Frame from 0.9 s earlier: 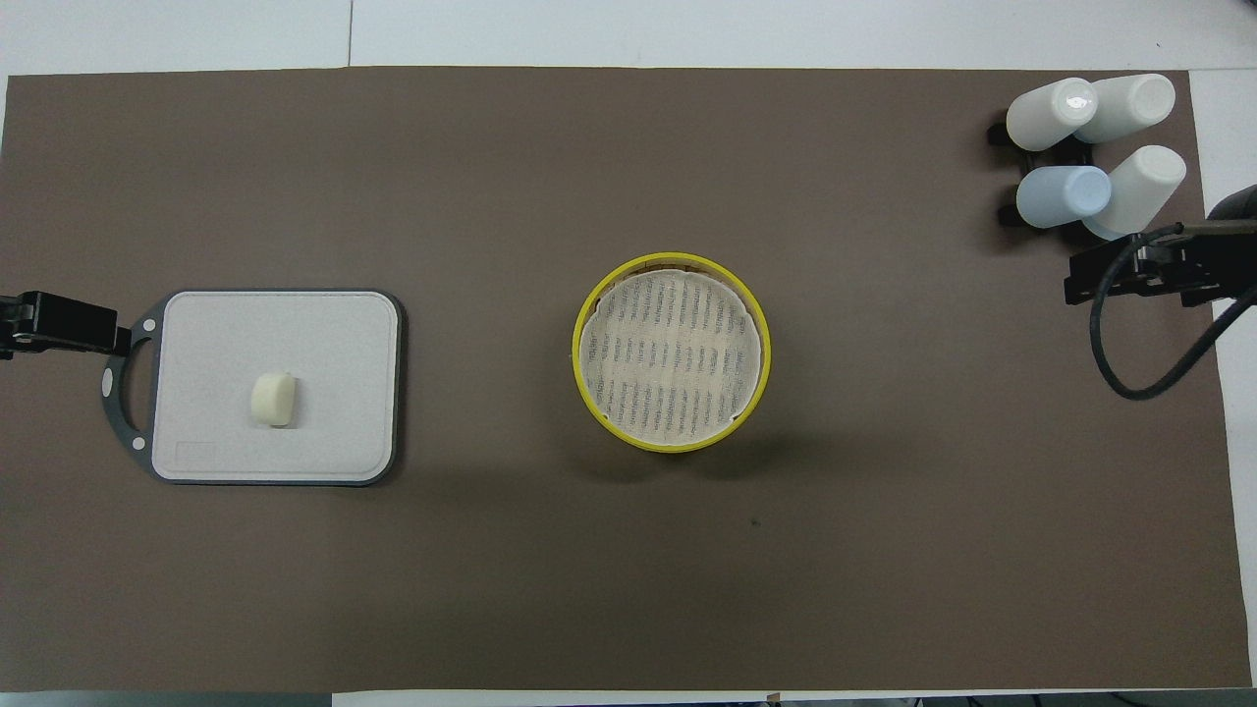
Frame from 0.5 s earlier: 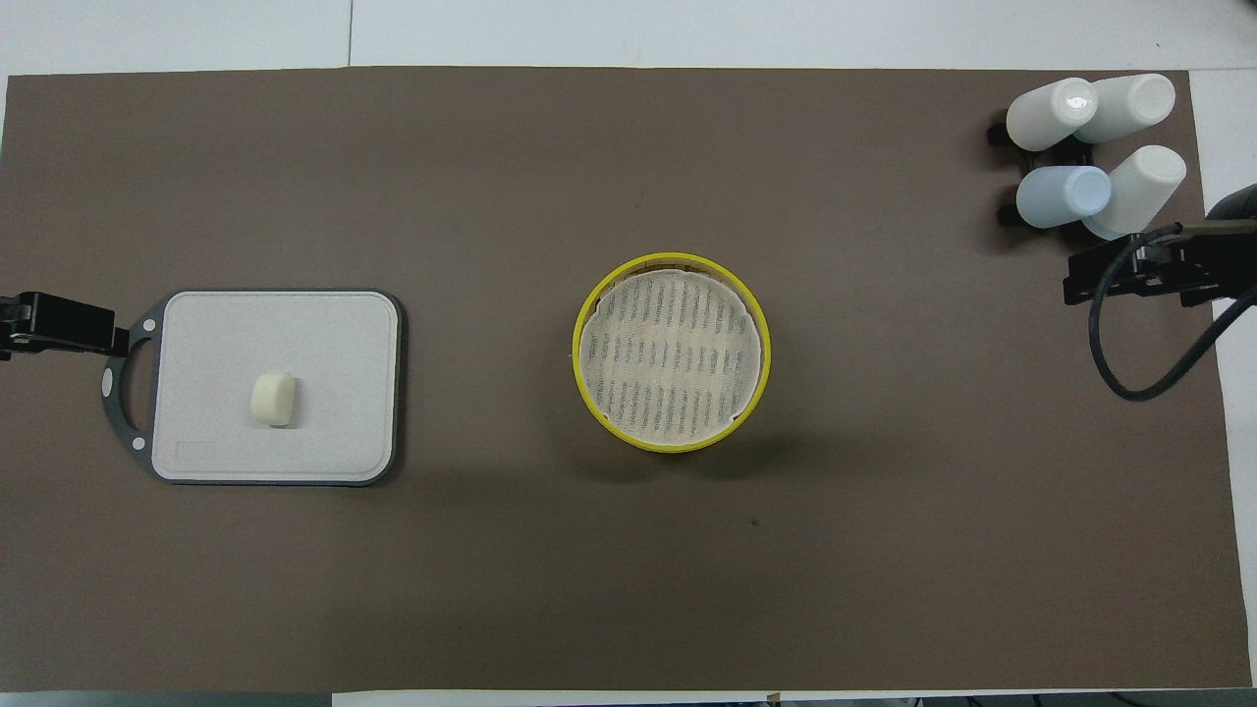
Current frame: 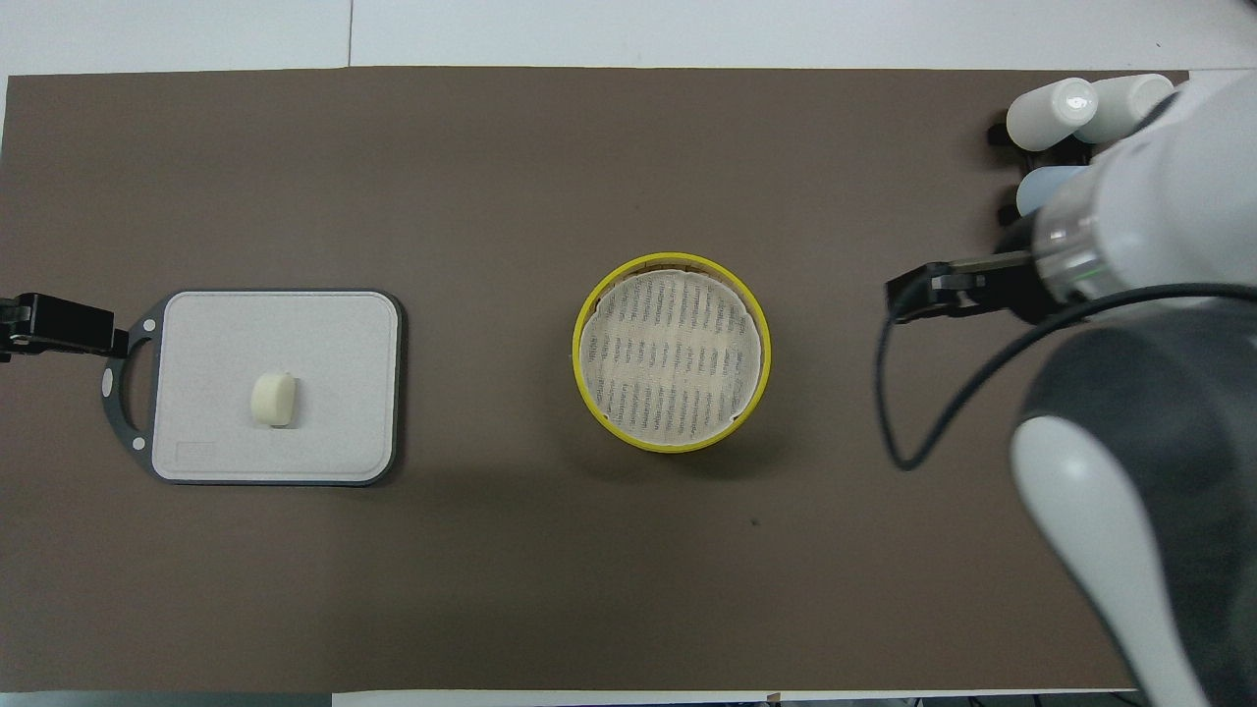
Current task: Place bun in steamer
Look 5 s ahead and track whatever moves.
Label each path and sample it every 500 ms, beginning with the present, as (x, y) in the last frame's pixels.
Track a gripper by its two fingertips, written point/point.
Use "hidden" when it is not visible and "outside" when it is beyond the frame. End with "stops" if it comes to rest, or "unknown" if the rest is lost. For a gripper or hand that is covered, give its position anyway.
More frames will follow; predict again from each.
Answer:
small white bun: (273, 399) (273, 399) (273, 399) (279, 397) (261, 372) (255, 322) hidden hidden hidden (650, 340) hidden
woven steamer lid with yellow rim: (672, 352) (672, 352) (672, 352) (672, 352) (679, 352) (885, 296) (1012, 294) (1127, 292) (1118, 281) hidden (695, 346)
robot's left gripper: (114, 343)/(5, 349) (224, 391)/(140, 389) (306, 423)/(237, 417) (301, 418)/(263, 414) (278, 398)/(259, 397) (269, 345)/(247, 347) (570, 328)/(550, 333) (665, 357)/(647, 361) (668, 345)/(608, 360) (368, 325)/(278, 348) (150, 367)/(51, 375)
robot's right gripper: (1015, 298)/(906, 307) (633, 340)/(549, 345) (617, 344)/(552, 349) (606, 358)/(564, 362) (581, 361)/(575, 361) (780, 305)/(773, 306) (1042, 299)/(1035, 301) (1045, 313)/(1038, 315) (1022, 302)/(1015, 305) (663, 341)/(656, 342) (604, 355)/(598, 356)

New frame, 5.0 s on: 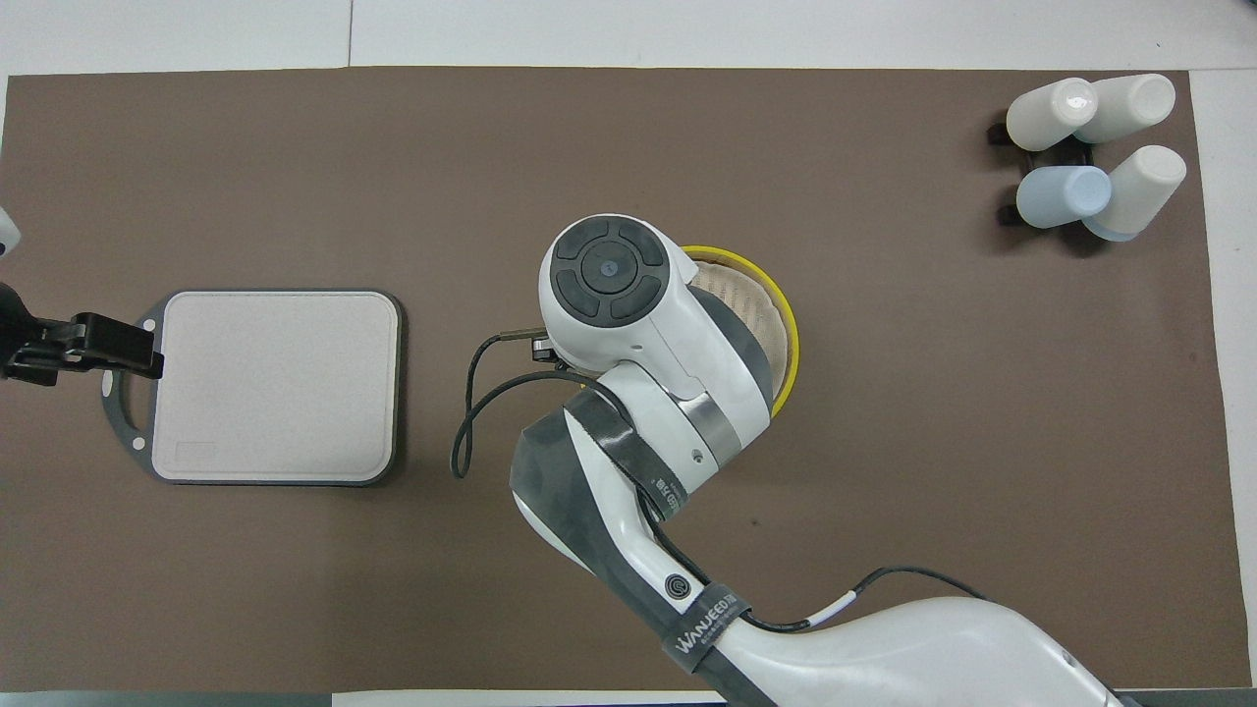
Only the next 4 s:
woven steamer lid with yellow rim: (697, 346) (675, 352) stops
robot's left gripper: (152, 365)/(53, 374) (135, 374)/(32, 381) (121, 351)/(14, 358) stops
robot's right gripper: (603, 356)/(597, 356) (584, 356)/(578, 356) (583, 354)/(576, 354) (608, 354)/(557, 353) (795, 292)/(696, 285) (1099, 330)/(986, 336) (1099, 319)/(990, 329) (1139, 295)/(1028, 304) (1156, 296)/(1045, 302)

